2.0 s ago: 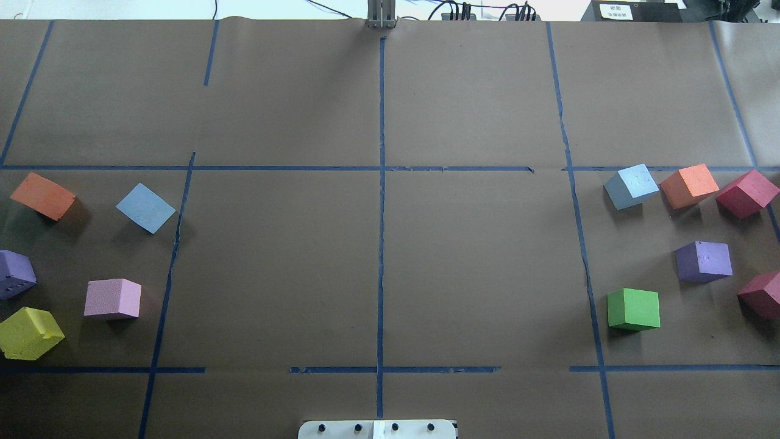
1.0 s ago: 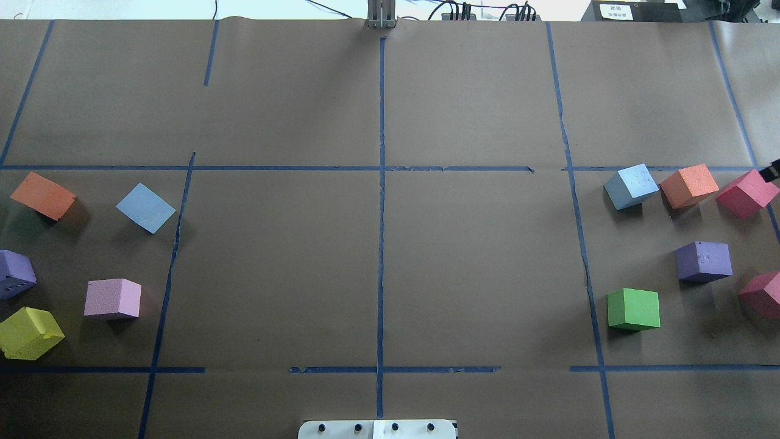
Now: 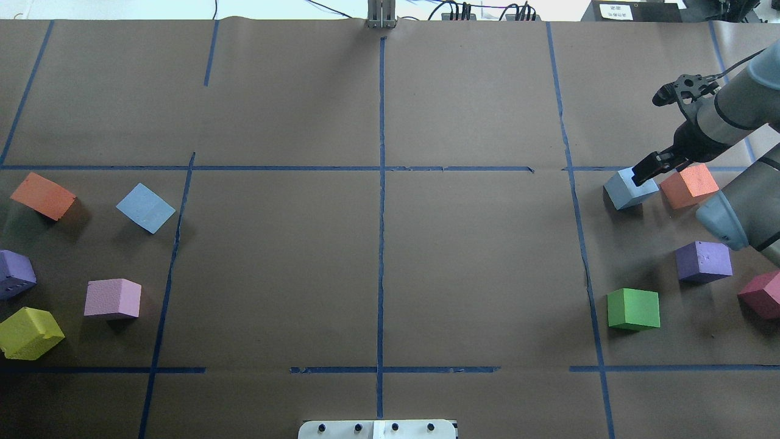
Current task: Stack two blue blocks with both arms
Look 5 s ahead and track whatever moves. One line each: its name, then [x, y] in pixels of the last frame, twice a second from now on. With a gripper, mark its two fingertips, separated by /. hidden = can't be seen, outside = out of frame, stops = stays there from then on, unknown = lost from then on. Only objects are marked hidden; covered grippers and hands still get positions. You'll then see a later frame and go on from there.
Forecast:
light blue block: [631, 187] [631, 187] [631, 187] [628, 186] [584, 179] [502, 172] [456, 181] [410, 191] [372, 199] stops
robot's right gripper: [635, 181]/[674, 168] [624, 186]/[662, 172] [623, 192]/[660, 179] [618, 194]/[644, 184] [586, 178]/[607, 171] [471, 171]/[495, 169] [378, 190]/[402, 190] [358, 199]/[389, 200] [352, 168]/[399, 171] [459, 119]/[507, 115] [672, 128]/[714, 110]

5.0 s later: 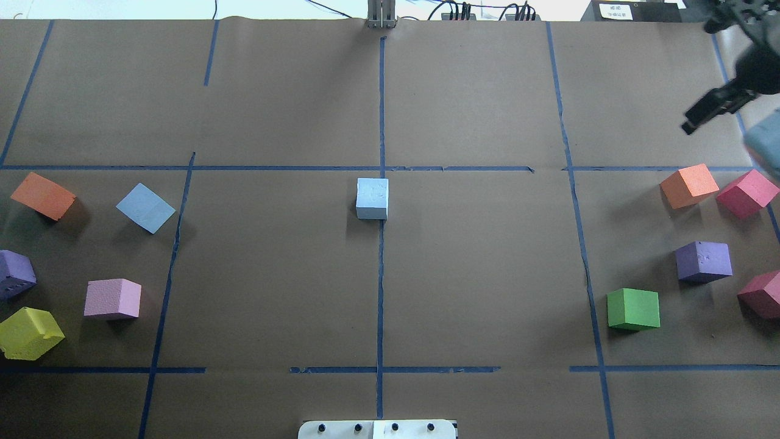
light blue block: [145, 209] [145, 209] [145, 209] [145, 209] [145, 209] [145, 209] [174, 197] [216, 181] [257, 165] [339, 168] [369, 175]
robot's left gripper: outside outside [30, 177]/[69, 196] [98, 189]/[135, 209] [115, 198]/[150, 218] [123, 208]/[156, 228] [142, 207]/[167, 222] [166, 194]/[186, 205] [238, 164]/[264, 170] [338, 170]/[364, 172] [357, 179]/[385, 182]
robot's right gripper: [687, 131]/[728, 112] outside outside stops

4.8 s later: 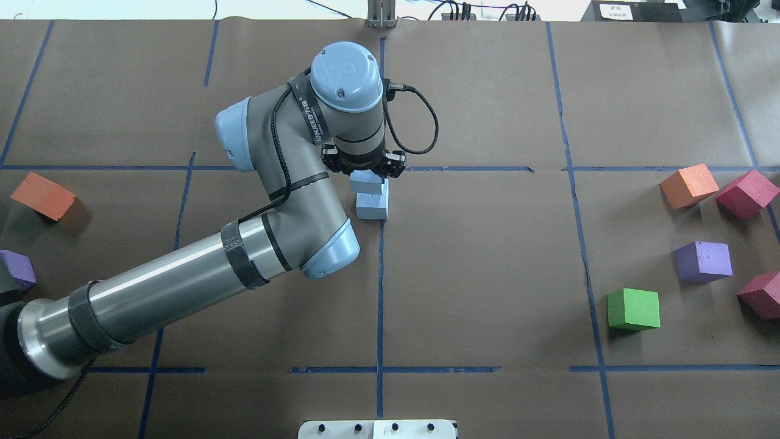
robot's left gripper: [355, 176]/[381, 178] [355, 182]/[389, 186] [354, 183]/[395, 187] [325, 164]/[375, 170] [174, 146]/[221, 163] outside/[14, 161] outside outside outside outside outside

